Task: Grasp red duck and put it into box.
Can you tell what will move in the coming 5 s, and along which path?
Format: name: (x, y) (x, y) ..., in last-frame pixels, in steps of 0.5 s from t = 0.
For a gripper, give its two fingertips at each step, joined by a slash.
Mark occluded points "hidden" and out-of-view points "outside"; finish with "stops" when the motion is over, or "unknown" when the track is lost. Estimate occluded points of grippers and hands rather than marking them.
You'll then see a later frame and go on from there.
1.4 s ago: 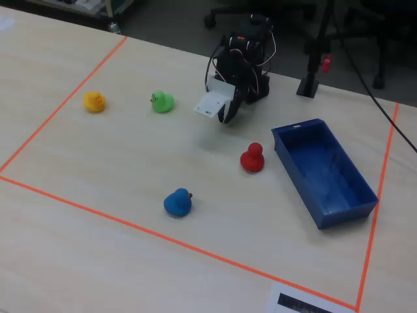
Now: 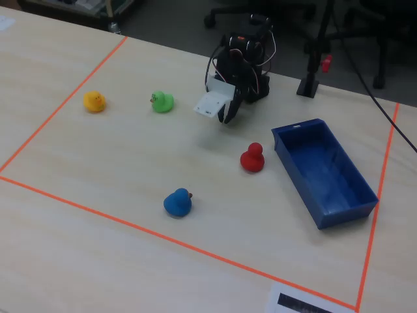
red duck: (252, 158) (252, 158) (252, 158) (252, 158) (252, 158) (252, 158) (252, 158) (258, 137) (307, 141) (329, 177) (328, 199)
gripper: (224, 122)/(224, 122) (224, 122)/(224, 122) (224, 122)/(224, 122) (219, 119)/(231, 124) (228, 126)/(247, 135) (246, 139)/(267, 148) (246, 151)/(266, 160) (249, 143)/(253, 145) (318, 126)/(323, 126) (323, 156)/(348, 160) (232, 129)/(232, 129)

